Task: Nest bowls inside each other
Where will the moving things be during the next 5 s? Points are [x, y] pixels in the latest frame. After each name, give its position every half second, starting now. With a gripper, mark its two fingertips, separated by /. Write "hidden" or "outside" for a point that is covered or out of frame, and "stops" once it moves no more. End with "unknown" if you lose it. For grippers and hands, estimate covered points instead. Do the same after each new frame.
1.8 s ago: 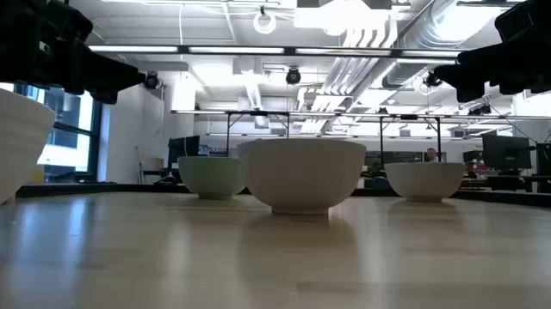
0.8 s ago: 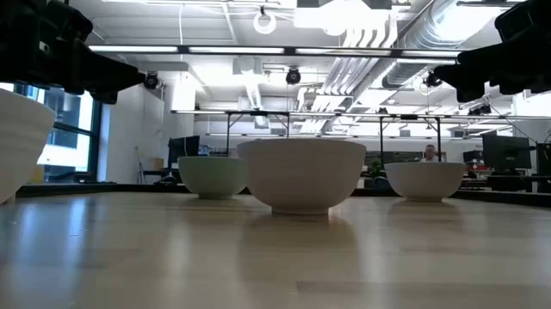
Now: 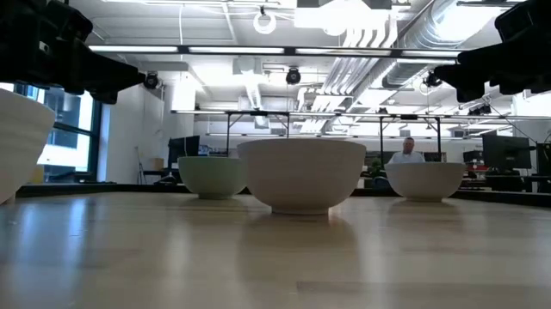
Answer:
robot's left gripper: [145, 77]/[138, 73] [145, 77]/[138, 73] [145, 77]/[138, 73] [148, 68]/[142, 61] [147, 66]/[143, 54] [148, 69]/[144, 56] [146, 66]/[142, 52] [144, 64]/[138, 51] [141, 74]/[135, 63] [144, 80]/[139, 69] [145, 81]/[141, 70]
robot's right gripper: [454, 62]/[433, 73] [454, 62]/[433, 73] [454, 62]/[433, 73] [454, 62]/[433, 73] [454, 62]/[433, 73] [453, 33]/[433, 52] [444, 24]/[429, 54] [440, 37]/[427, 65] [441, 4]/[429, 31] [440, 17]/[450, 31] [445, 30]/[464, 39]

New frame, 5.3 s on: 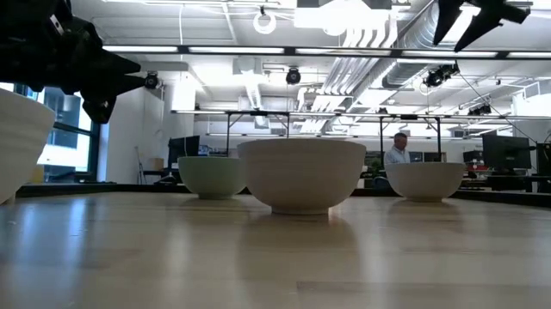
white bowl: [424, 181] [424, 181] [424, 181] [424, 181] [424, 181] [424, 181] [424, 181] [424, 181] [424, 181] [406, 181] [399, 166]
robot's right gripper: [435, 47]/[453, 53] [429, 90]/[439, 90] [418, 122]/[429, 124] [427, 145]/[433, 146] [419, 153]/[426, 154] [419, 160]/[427, 161] [414, 160]/[418, 161] [422, 168]/[428, 170] [422, 171]/[424, 172] [419, 170]/[420, 171] [413, 164]/[413, 164]

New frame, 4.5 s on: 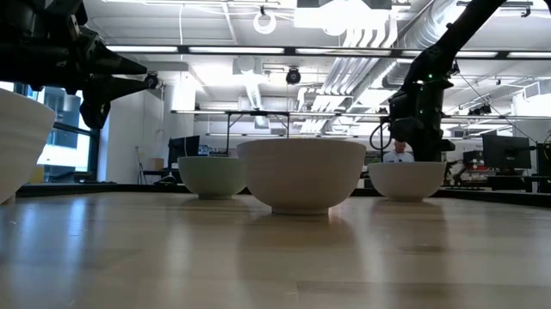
white bowl: [406, 181] [399, 166] [391, 149] [367, 122] [340, 93] [321, 80] [304, 102] [302, 138] [303, 149] [299, 157] [294, 159]
robot's right gripper: [419, 170]/[420, 171] [413, 164]/[413, 164] [408, 146]/[408, 146] [392, 131]/[392, 131] [362, 95]/[362, 95] [355, 88]/[355, 88] [344, 111]/[344, 111] [343, 131]/[343, 131] [345, 135]/[345, 135] [340, 151]/[340, 151] [317, 122]/[331, 129]

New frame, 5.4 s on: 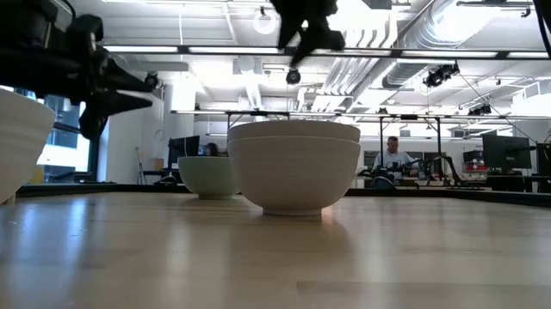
pale green bowl: [214, 177] [214, 177] [214, 177] [214, 177] [214, 177] [214, 177] [214, 177] [214, 177] [210, 177] [207, 167] [224, 123]
robot's left gripper: [153, 104]/[154, 93] [156, 136]/[161, 125] [174, 108]/[179, 99] [177, 123]/[184, 118] [179, 147]/[186, 145] [183, 153]/[190, 151] [180, 153]/[188, 152] [179, 159]/[186, 158] [180, 171]/[186, 170] [186, 170]/[187, 170] [199, 140]/[199, 140]
robot's right gripper: [285, 53]/[295, 66] outside outside outside outside outside outside outside outside outside outside

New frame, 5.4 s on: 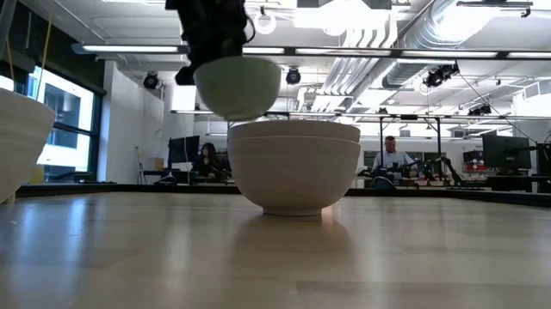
pale green bowl: [238, 88] [256, 63] [276, 72] [305, 76] [295, 104] [293, 133] [295, 140] stops
robot's left gripper: [221, 99]/[221, 99] [234, 83]/[234, 83] [255, 101]/[255, 101] [281, 106]/[281, 106] [275, 115]/[275, 115] [274, 140]/[274, 140] [280, 142]/[285, 139] [297, 109]/[304, 98] [233, 32]/[225, 15] outside outside

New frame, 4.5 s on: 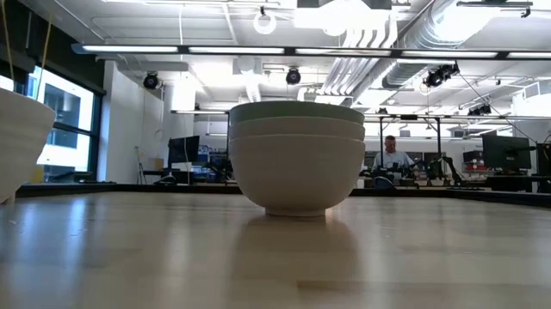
white bowl: [10, 144] [10, 144] [10, 144] [10, 144] [10, 144] [10, 144] [10, 144] [10, 140] [10, 137] [12, 124] [82, 61]
robot's left gripper: outside outside outside outside [37, 45]/outside outside outside outside outside outside [108, 103]/[108, 103]

